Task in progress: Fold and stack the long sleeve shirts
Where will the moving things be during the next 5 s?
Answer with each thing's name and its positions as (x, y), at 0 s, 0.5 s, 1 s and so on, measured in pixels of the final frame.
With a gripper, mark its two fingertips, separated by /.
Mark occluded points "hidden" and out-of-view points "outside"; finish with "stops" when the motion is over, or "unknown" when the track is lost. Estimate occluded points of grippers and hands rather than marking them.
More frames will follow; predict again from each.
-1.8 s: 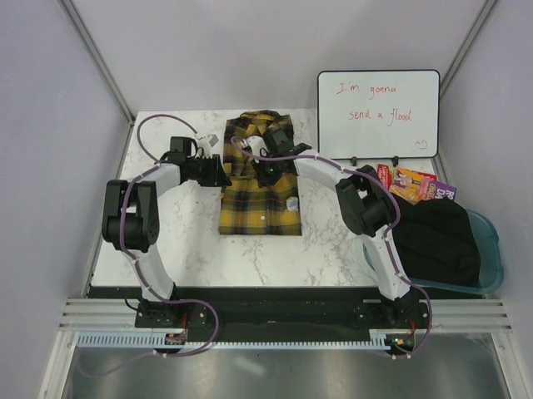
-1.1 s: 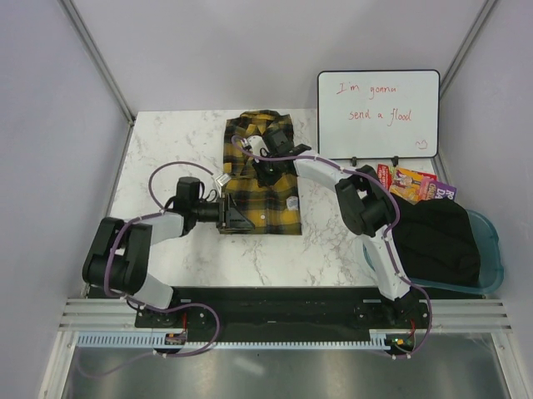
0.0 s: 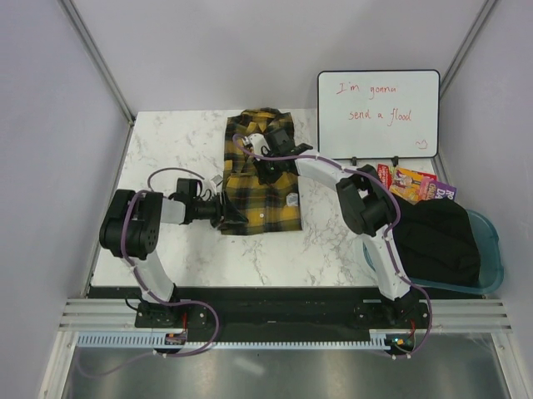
yellow plaid shirt: (261, 173) (261, 174) (261, 174) (261, 173) (261, 173) (261, 173) (264, 180) (265, 217) (265, 222) (262, 215) (261, 217)
robot's left gripper: (243, 225)/(248, 221) (240, 209)/(245, 208) (244, 187)/(249, 184) (228, 183)/(235, 180) (239, 230)/(244, 247) (261, 218)/(262, 235) (262, 232)/(262, 232) (262, 280)/(262, 280) (265, 245)/(265, 245) (261, 195)/(261, 195) (262, 198)/(262, 198)
robot's right gripper: (261, 182)/(261, 182) (260, 159)/(267, 152) (278, 223)/(280, 223) (276, 215)/(280, 215) (253, 182)/(255, 181) (254, 190)/(256, 189) (254, 203)/(256, 201) (257, 182)/(261, 178) (265, 191)/(267, 189) (265, 194)/(265, 193) (262, 187)/(265, 185)

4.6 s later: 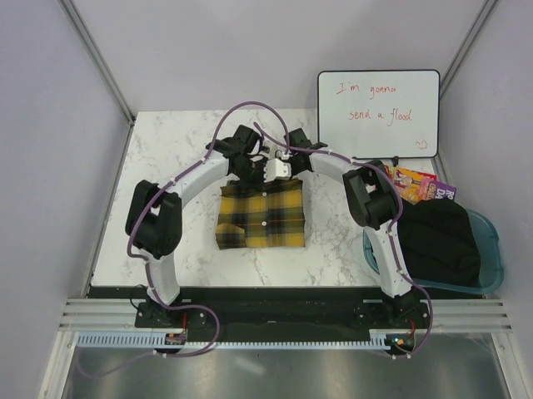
yellow plaid shirt: (261, 214) (261, 221) (260, 234) (261, 233) (262, 226) (263, 222) (264, 219) stops
robot's left gripper: (261, 189)/(261, 189) (261, 205)/(261, 205) (263, 210)/(263, 210) (264, 207)/(264, 208) (265, 197)/(265, 197) (265, 192)/(265, 193) (265, 184)/(265, 191) (233, 157)/(241, 171) (221, 206)/(231, 206) (219, 210)/(226, 208) (215, 178)/(226, 177)
robot's right gripper: (265, 194)/(266, 193) (262, 185)/(265, 182) (262, 187)/(264, 184) (265, 183)/(267, 181) (267, 190)/(267, 190) (266, 190)/(266, 189) (266, 184)/(268, 182) (285, 134)/(296, 127) (302, 188)/(311, 185) (301, 197)/(305, 196) (298, 178)/(309, 172)

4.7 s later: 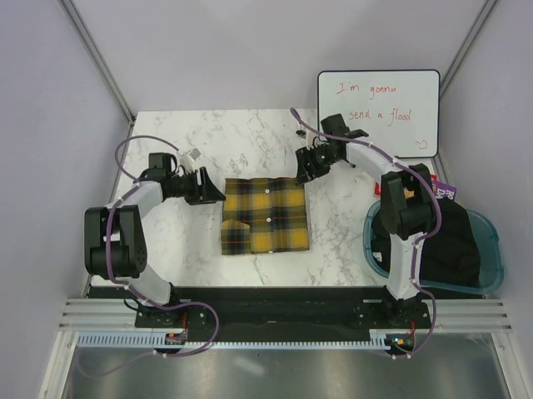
yellow plaid shirt: (266, 216) (266, 216) (266, 216) (264, 213) (257, 206) stops
robot's left gripper: (216, 200)/(225, 198) (217, 174)/(228, 174) (230, 183)/(239, 183) (232, 179)/(232, 179) (225, 179)/(225, 179) (202, 158)/(218, 156) (236, 178)/(243, 186) (252, 227)/(259, 226) (240, 239)/(247, 229) (239, 215)/(244, 215) (243, 215)/(251, 207)
robot's right gripper: (297, 184)/(305, 180) (295, 174)/(305, 167) (292, 183)/(299, 176) (289, 179)/(289, 179) (285, 177)/(285, 177) (282, 153)/(298, 144) (272, 158)/(283, 151) (257, 211)/(264, 214) (271, 227)/(278, 233) (273, 212)/(280, 213) (261, 200)/(267, 207)

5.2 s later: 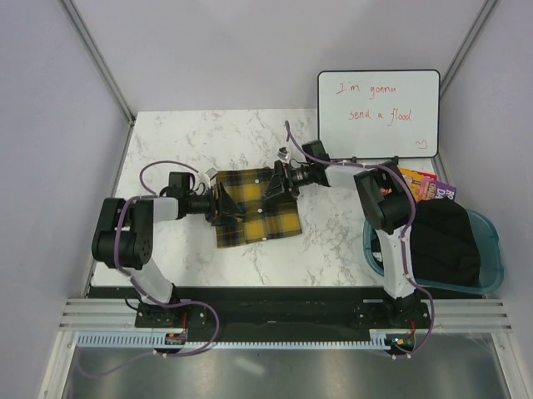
robot's left gripper: (237, 220)/(245, 213) (244, 184)/(253, 178) (243, 223)/(252, 214) (205, 211)/(213, 200) (204, 213)/(209, 206) (208, 223)/(208, 223) (211, 232)/(213, 229) (214, 232)/(217, 229) (217, 228)/(220, 223) (219, 226)/(219, 226) (211, 229)/(217, 219)
robot's right gripper: (264, 199)/(272, 203) (260, 177)/(270, 179) (237, 183)/(249, 176) (238, 185)/(243, 173) (235, 230)/(238, 220) (231, 224)/(234, 215) (219, 228)/(223, 218) (224, 220)/(224, 220) stops

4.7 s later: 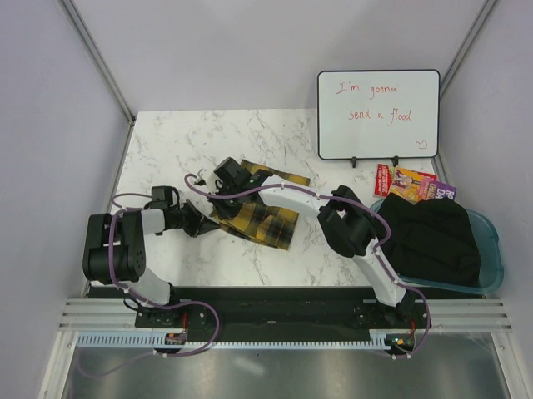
robot's left gripper: (219, 225)/(219, 225) (191, 219)/(201, 201) (212, 217)/(220, 205) (203, 215)/(210, 206) (188, 217)/(198, 204) (189, 219)/(199, 206) (189, 219)/(199, 206) (198, 222)/(206, 210) (213, 216)/(220, 207) (225, 211)/(232, 203) (238, 211)/(242, 202)
robot's right gripper: (220, 218)/(220, 218) (228, 224)/(228, 224) (235, 239)/(237, 229) (218, 202)/(218, 201) (219, 211)/(221, 209) (216, 198)/(220, 196) (222, 199)/(224, 198) (223, 198)/(223, 198) (221, 197)/(221, 197) (220, 192)/(220, 192) (220, 188)/(220, 188)

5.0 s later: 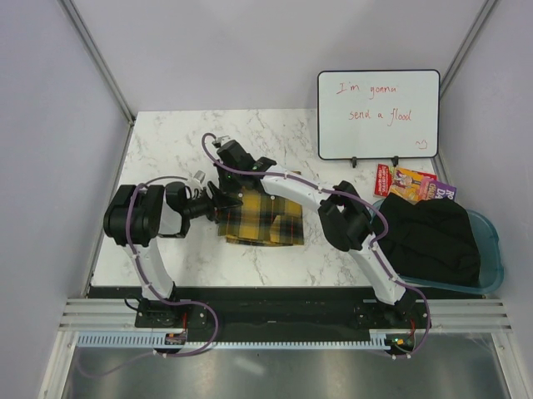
yellow plaid shirt: (261, 209) (257, 211) (192, 168) (174, 166) (192, 183) (201, 186) (201, 186) (201, 186) (201, 186) (235, 207) (253, 217)
robot's left gripper: (238, 211)/(242, 202) (236, 208)/(236, 207) (191, 172)/(192, 171) (169, 155)/(170, 156) (216, 191)/(223, 197) (233, 177)/(253, 187) (188, 212)/(190, 214) (259, 228)/(260, 228) (185, 202)/(194, 209) (236, 219)/(239, 224) (216, 182)/(225, 184)
robot's right gripper: (220, 188)/(220, 188) (217, 184)/(224, 182) (252, 136)/(277, 131) (276, 152)/(299, 147) (289, 165)/(312, 162) (290, 179)/(311, 176) (288, 192)/(306, 190) (299, 186)/(318, 184) (298, 187)/(317, 185) (302, 187)/(321, 185) (311, 187)/(327, 185)

